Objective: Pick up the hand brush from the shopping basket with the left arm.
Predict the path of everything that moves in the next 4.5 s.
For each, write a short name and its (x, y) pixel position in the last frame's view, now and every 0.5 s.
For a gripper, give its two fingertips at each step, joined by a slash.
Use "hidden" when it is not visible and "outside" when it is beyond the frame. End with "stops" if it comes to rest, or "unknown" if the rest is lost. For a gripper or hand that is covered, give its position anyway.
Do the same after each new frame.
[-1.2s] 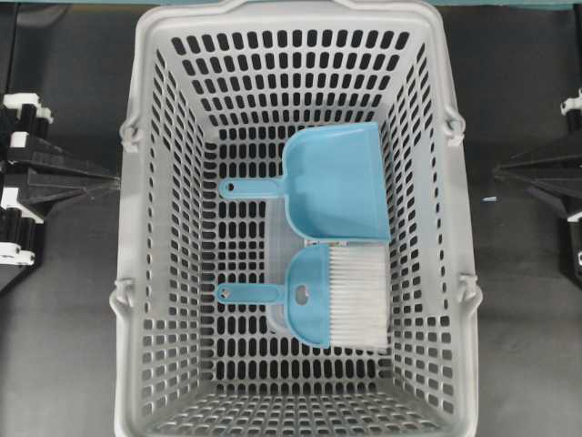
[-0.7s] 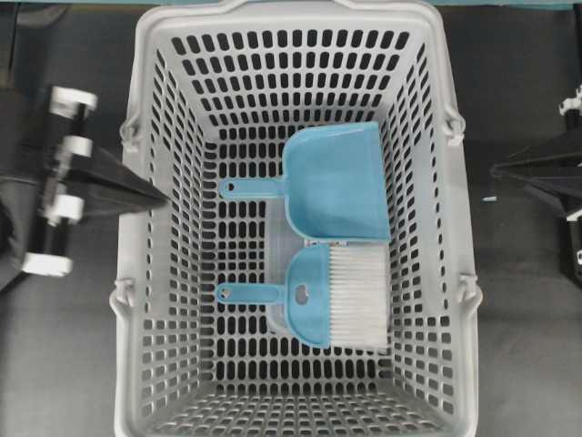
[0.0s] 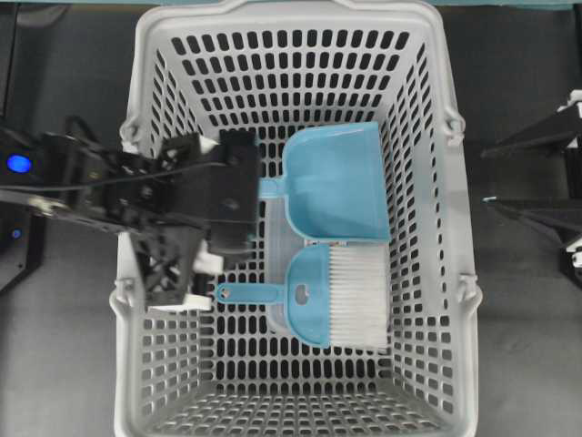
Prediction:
blue hand brush: (320, 295) (320, 295) (320, 295) (320, 295) (326, 286) (335, 272) (344, 258) (347, 260) (348, 262) (351, 265)
left gripper: (255, 146)/(250, 239) (255, 201)/(251, 275) (255, 256)/(253, 312) (256, 278)/(254, 308) (254, 275)/(252, 295) (250, 261)/(249, 283) (247, 247)/(246, 270) (250, 249)/(248, 273) (253, 251)/(251, 275) (257, 254)/(256, 278)

